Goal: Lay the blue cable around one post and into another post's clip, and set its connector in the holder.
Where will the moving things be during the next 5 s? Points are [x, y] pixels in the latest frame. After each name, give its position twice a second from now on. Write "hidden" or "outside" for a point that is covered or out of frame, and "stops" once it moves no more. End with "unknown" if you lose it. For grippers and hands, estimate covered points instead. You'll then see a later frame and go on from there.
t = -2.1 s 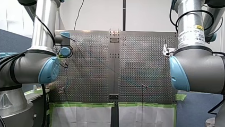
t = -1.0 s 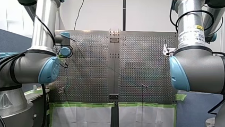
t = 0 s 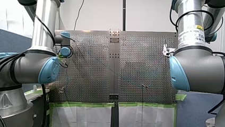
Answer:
robot's left gripper: [69, 50] [69, 50] [69, 50] [70, 51] [70, 50] [68, 49] [65, 49] [62, 40] [63, 28] [68, 26] [69, 22]

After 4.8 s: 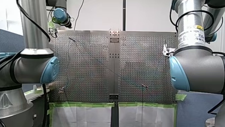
robot's left gripper: [69, 25] [70, 19] [76, 28] [77, 31] [77, 32] [72, 32] [69, 32] stops

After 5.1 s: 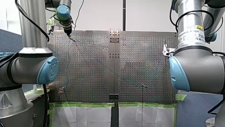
robot's left gripper: [69, 32] [70, 32] [78, 38] [85, 52] [91, 66] [92, 80] [89, 87] [85, 91] [87, 88] [89, 84] [90, 80]

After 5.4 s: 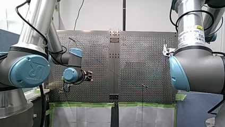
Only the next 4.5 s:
robot's left gripper: [91, 77] [90, 73] [89, 71] stops

